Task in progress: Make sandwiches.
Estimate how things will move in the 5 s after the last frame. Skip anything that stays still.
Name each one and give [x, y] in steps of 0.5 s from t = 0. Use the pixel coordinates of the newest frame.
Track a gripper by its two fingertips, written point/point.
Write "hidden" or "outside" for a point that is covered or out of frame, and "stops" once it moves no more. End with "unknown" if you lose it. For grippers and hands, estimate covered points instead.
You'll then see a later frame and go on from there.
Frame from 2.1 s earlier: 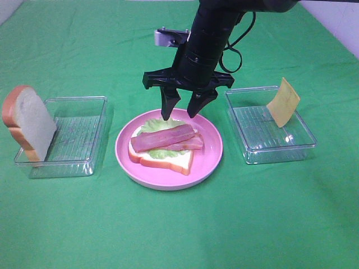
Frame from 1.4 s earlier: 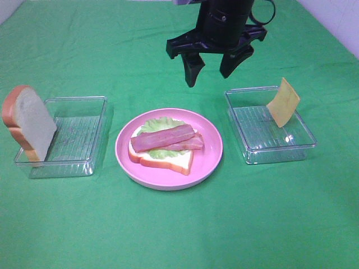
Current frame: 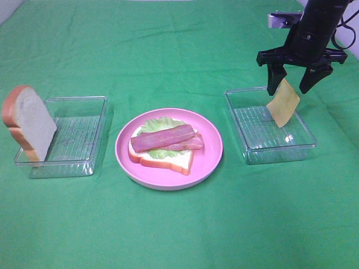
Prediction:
yellow cheese slice: [283, 103] [283, 103] [283, 103] [283, 103] [282, 103] [281, 102] [276, 92] [249, 85] [202, 91] [153, 106] [152, 124]
right gripper: [271, 95]/[303, 93] [273, 94]/[305, 91] [273, 94]/[301, 92] [275, 97]/[299, 94] [280, 102]/[295, 99] [287, 101]/[291, 99] [281, 90]/[285, 89] [254, 83]/[258, 81] [206, 90]/[211, 88] [156, 106]/[160, 104] [154, 123]/[158, 121]

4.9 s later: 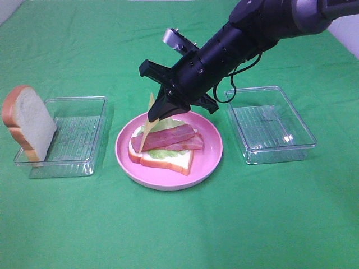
yellow cheese slice: [149, 122] [159, 130] [165, 138] stops
right gripper: [150, 122]/[154, 119] [163, 126]/[172, 124] [165, 117]/[197, 120] [201, 92]/[241, 88] [276, 34]/[327, 27] outside outside outside outside outside outside

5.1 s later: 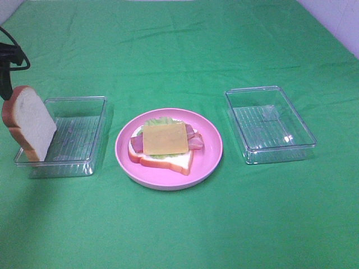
white bread slice: [29, 123] [29, 123] [29, 123] [32, 119] [49, 95] [117, 66] [149, 98] [156, 121] [160, 122] [164, 129] [161, 132]
left gripper: [7, 100]/[0, 103] [34, 107]/[0, 110] [36, 117]/[3, 119] [27, 113]/[12, 114] [41, 86]/[27, 90] [100, 55]/[89, 64] [132, 89]/[123, 98] [142, 112]/[134, 120] [146, 114]/[139, 122] [151, 122]/[143, 129] [153, 122]/[139, 134]

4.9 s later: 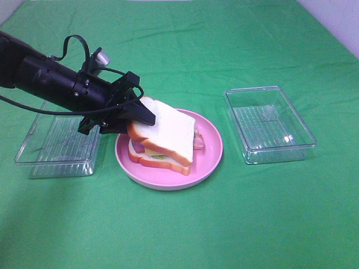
white bread slice: [162, 131] [157, 136] [153, 139] stops
left gripper: [154, 122]/[142, 133] [149, 123]/[118, 138] [118, 105]/[81, 108] outside outside outside outside outside outside outside outside

